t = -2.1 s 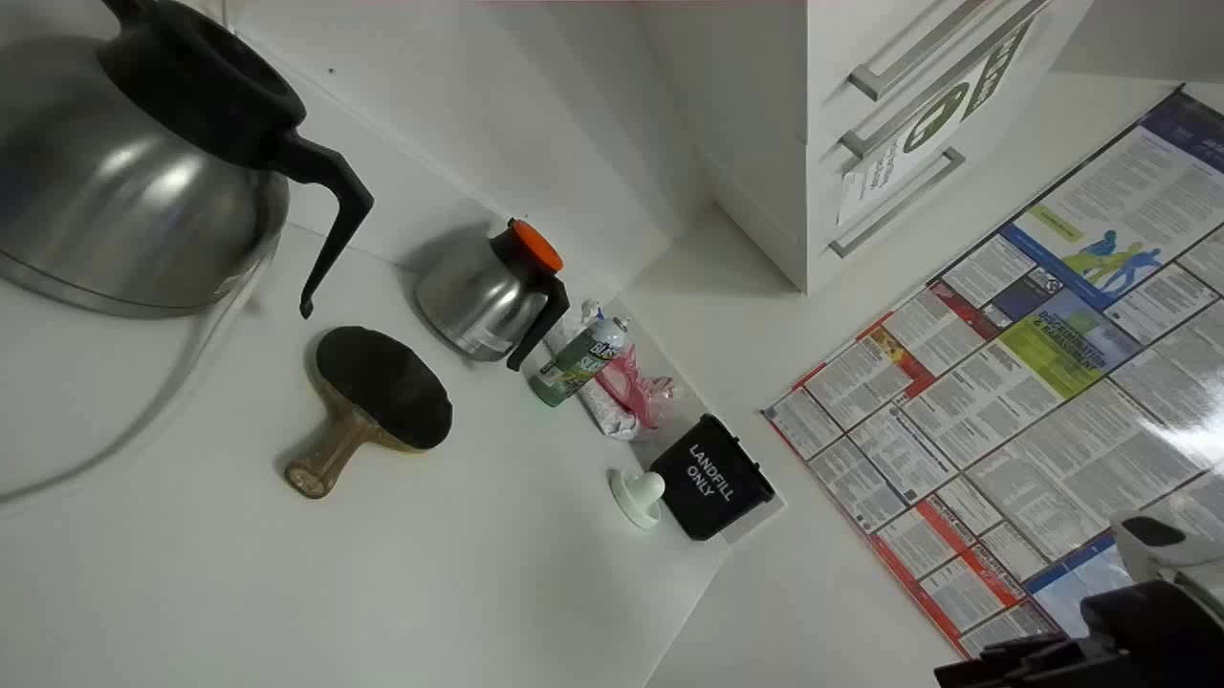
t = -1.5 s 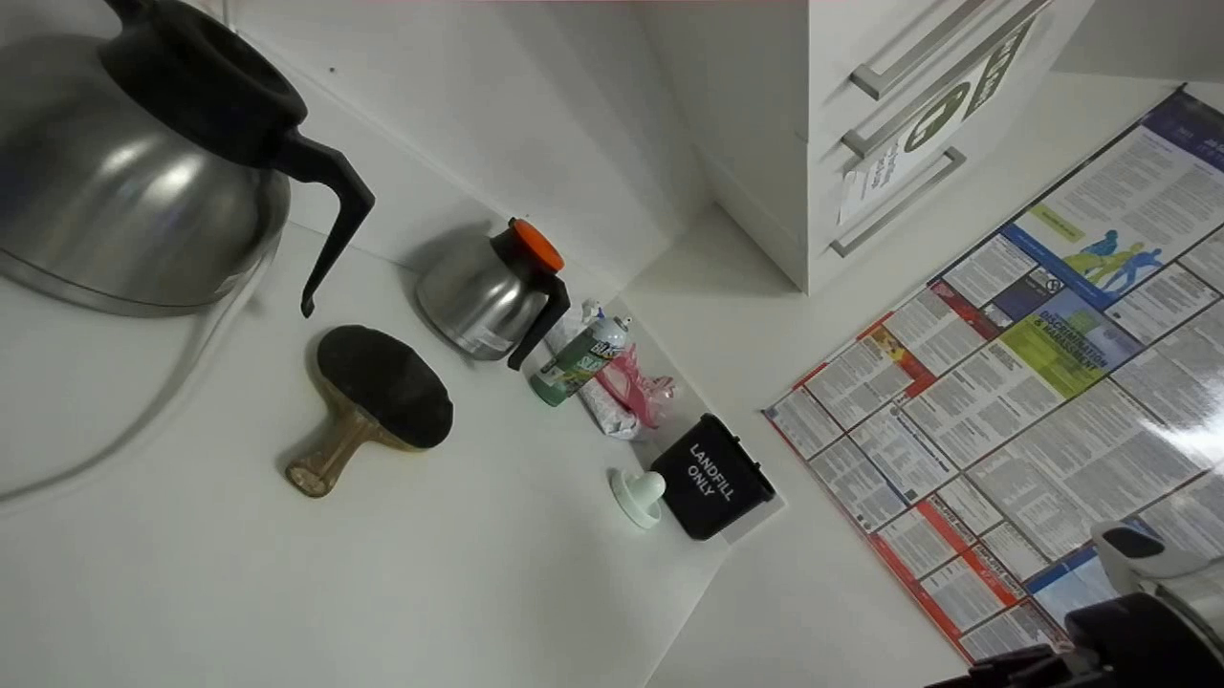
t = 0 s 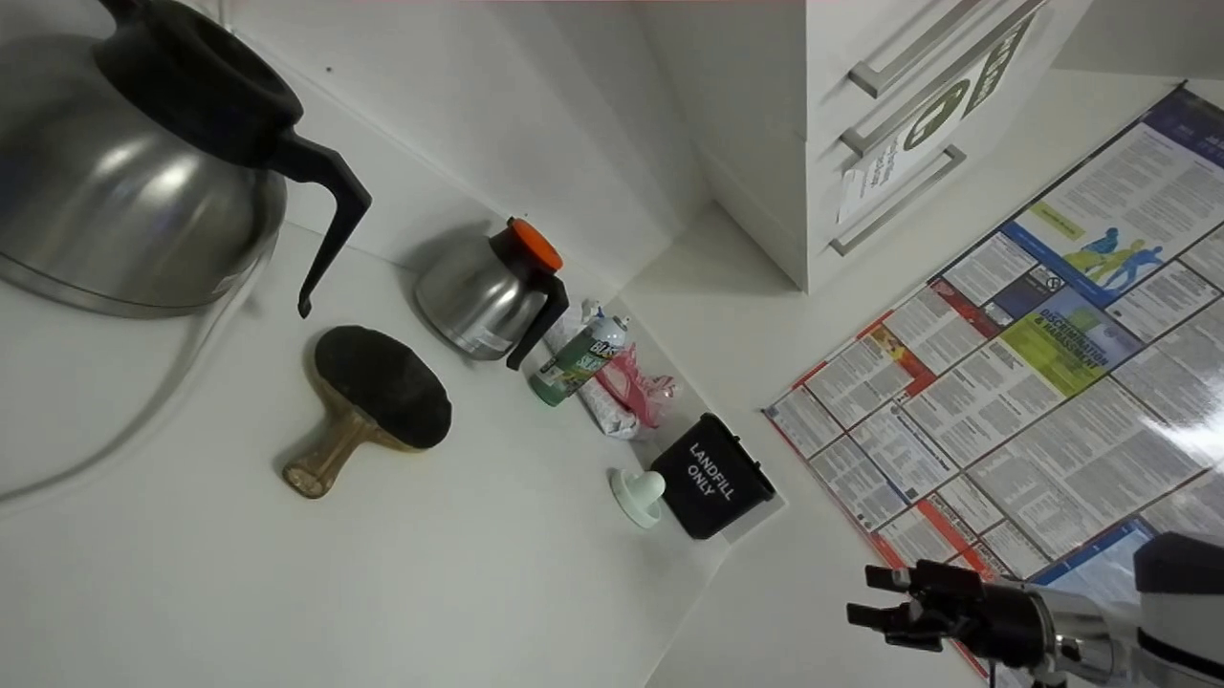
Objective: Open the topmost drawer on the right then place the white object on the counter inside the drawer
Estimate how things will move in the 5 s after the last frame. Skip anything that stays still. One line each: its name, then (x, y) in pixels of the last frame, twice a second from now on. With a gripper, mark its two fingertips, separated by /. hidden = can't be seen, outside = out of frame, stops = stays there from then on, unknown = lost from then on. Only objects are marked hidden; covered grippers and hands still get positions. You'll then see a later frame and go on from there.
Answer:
gripper: (848, 611)/(864, 579) (818, 635)/(837, 598) (809, 644)/(826, 606) (803, 644)/(818, 600) (767, 671)/(782, 625) (737, 678)/(752, 633) (705, 675)/(721, 630) (696, 677)/(713, 632) (672, 672)/(693, 629) (664, 671)/(687, 629) (659, 668)/(683, 626)

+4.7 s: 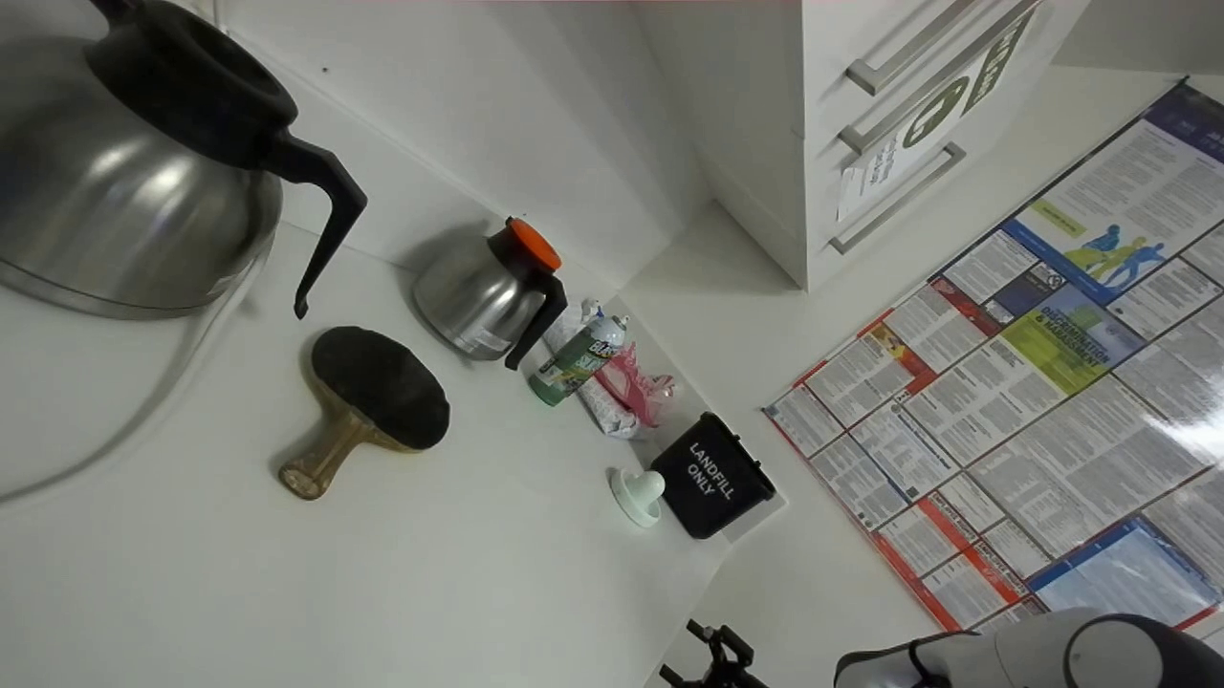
gripper: (663, 670)/(686, 629) (652, 661)/(677, 621) (641, 643)/(661, 612) (642, 631)/(648, 623) (643, 632)/(648, 624) (667, 669)/(673, 662) outside outside outside outside outside

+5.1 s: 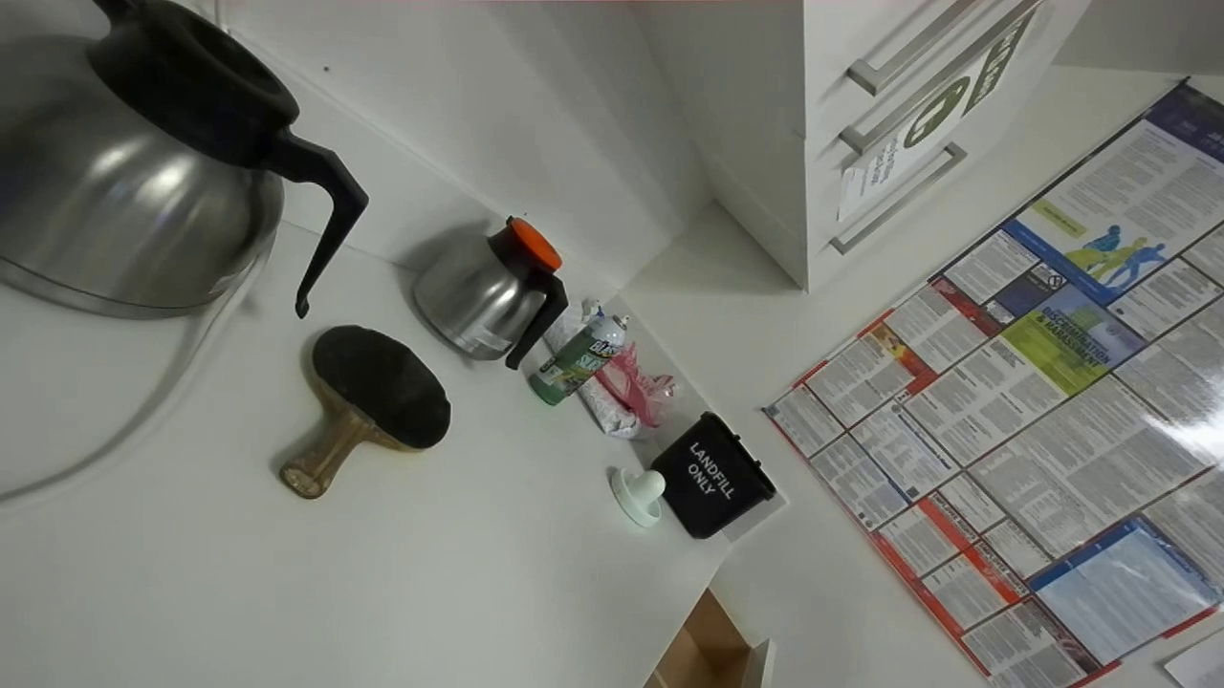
gripper: outside outside (815, 606)/(814, 555) (773, 562)/(766, 511) (763, 564)/(754, 513) (742, 532)/(728, 484) (717, 507)/(700, 462) (688, 503)/(668, 459) (676, 505)/(655, 463) (662, 492)/(651, 471) (663, 492)/(652, 471)

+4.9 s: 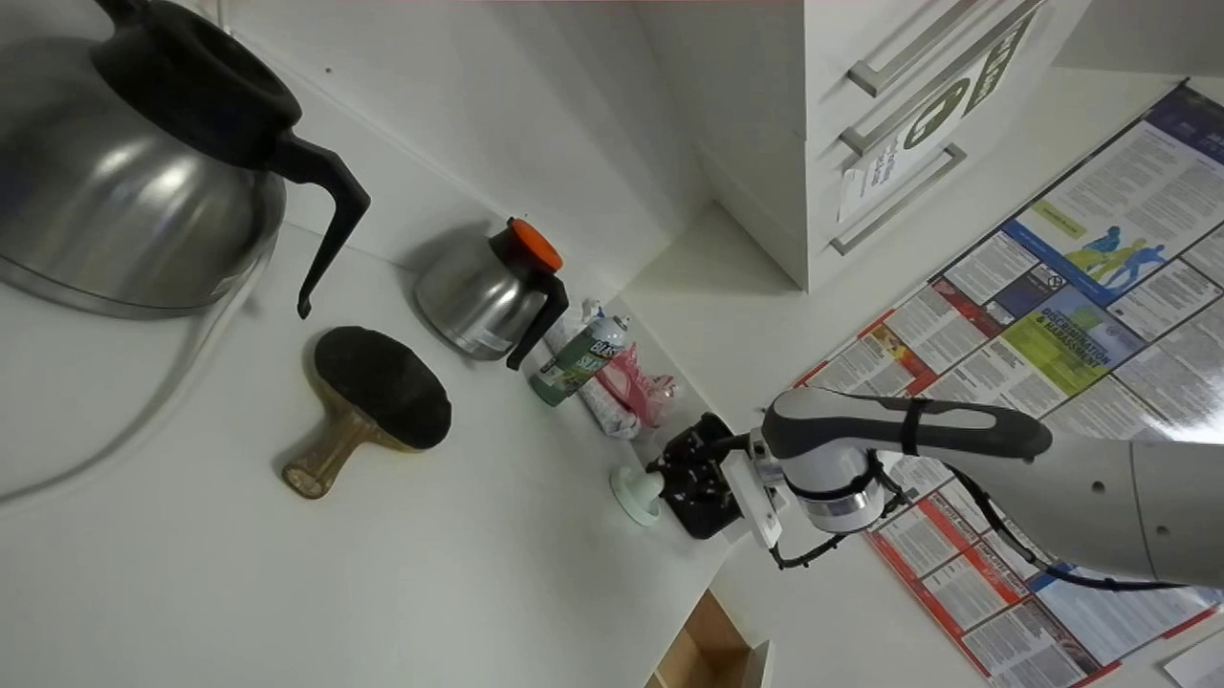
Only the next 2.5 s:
white plastic object with knob handle: (637, 497) (669, 505) (700, 548) (732, 599) (707, 649) (674, 671)
gripper: (662, 491)/(650, 470) (691, 499)/(680, 477) (751, 547)/(740, 522) (771, 605)/(761, 577) (735, 652)/(724, 623) (715, 665)/(701, 627)

